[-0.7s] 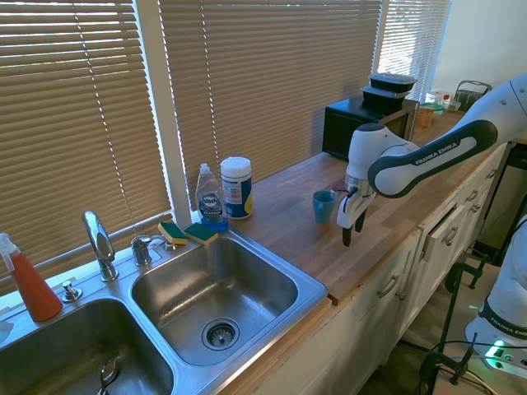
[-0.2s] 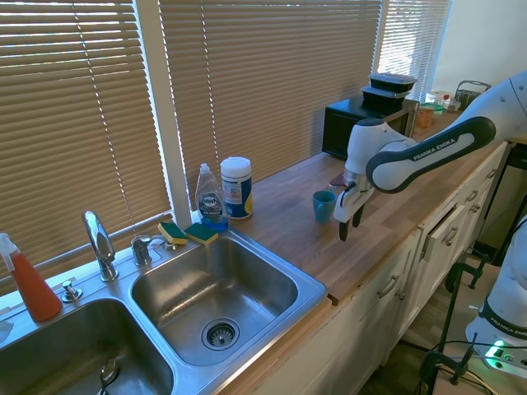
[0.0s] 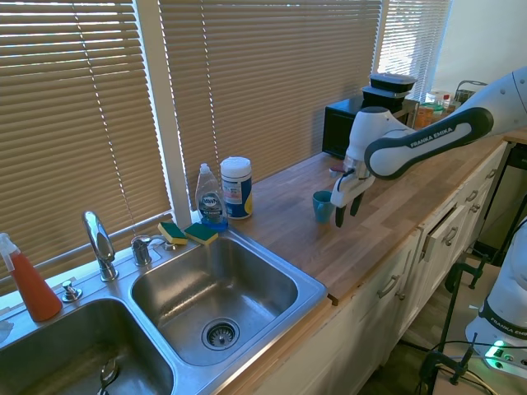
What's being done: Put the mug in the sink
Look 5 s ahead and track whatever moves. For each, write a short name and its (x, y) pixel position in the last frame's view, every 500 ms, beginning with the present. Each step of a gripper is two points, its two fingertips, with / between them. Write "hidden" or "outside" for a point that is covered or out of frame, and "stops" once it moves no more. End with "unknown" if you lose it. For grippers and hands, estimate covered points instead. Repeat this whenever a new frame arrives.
teal mug: (324, 207) (324, 207) (324, 207) (324, 207) (324, 207) (323, 207) (319, 204) (300, 202) (257, 229) (225, 265) (203, 299)
gripper: (351, 214)/(338, 224) (342, 192)/(324, 196) (340, 192)/(321, 194) (343, 202)/(323, 204) (340, 207)/(323, 210) (334, 209)/(326, 211) (326, 209)/(325, 210) (307, 201)/(306, 201) (258, 235)/(258, 235) (226, 273)/(226, 273) (211, 301)/(211, 301)

